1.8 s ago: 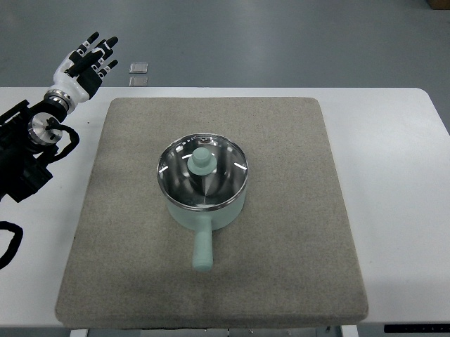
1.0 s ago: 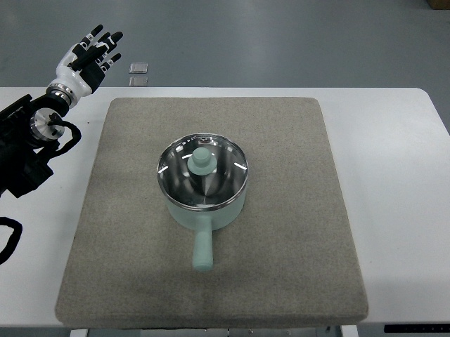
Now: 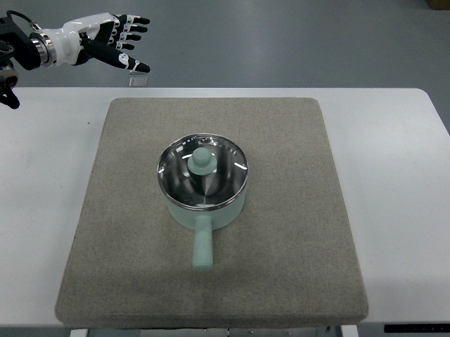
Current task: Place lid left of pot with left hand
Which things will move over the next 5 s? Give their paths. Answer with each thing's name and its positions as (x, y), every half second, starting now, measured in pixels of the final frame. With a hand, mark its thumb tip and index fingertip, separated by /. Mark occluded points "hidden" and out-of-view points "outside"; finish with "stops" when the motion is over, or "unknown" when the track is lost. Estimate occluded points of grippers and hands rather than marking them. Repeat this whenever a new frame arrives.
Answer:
black and white robot hand: (148, 69)/(148, 21) (135, 124)/(171, 77) (140, 136)/(191, 96) (157, 146)/(218, 114) (178, 153)/(243, 131) (180, 160)/(247, 145) (173, 163)/(240, 152) (172, 162)/(239, 151) (183, 161)/(249, 151) (187, 163)/(253, 152) (186, 165)/(247, 157)

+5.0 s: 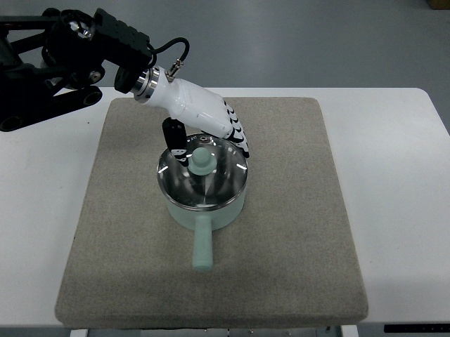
glass lid with mint green knob: (202, 171) (206, 169) (209, 166) (211, 162) (190, 148) (143, 126) (119, 140) (111, 150) (124, 151) (130, 152) (131, 156)
black and white robot hand: (186, 165)/(247, 157) (191, 163)/(230, 160) (196, 157)/(226, 155) (201, 152)/(223, 150) (180, 138)/(201, 134) (132, 118)/(152, 111) (109, 133)/(128, 126) (102, 144)/(119, 136) (114, 148)/(130, 139) (120, 149)/(135, 140) (120, 152)/(135, 143)

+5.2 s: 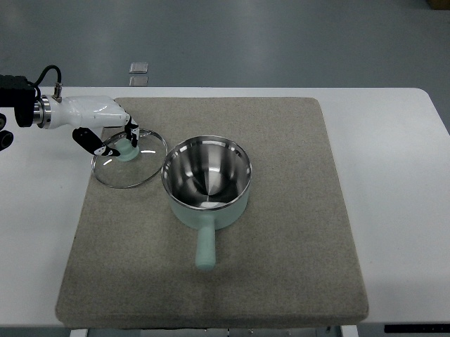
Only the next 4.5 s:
black and white robot hand: (119, 154)/(134, 145) (113, 158)/(158, 119) (115, 127)/(153, 75) (122, 96)/(133, 35) (125, 86)/(121, 22) (120, 75)/(106, 15) (120, 59)/(93, 12) (105, 35)/(71, 6) (108, 36)/(77, 15) (110, 36)/(81, 20)

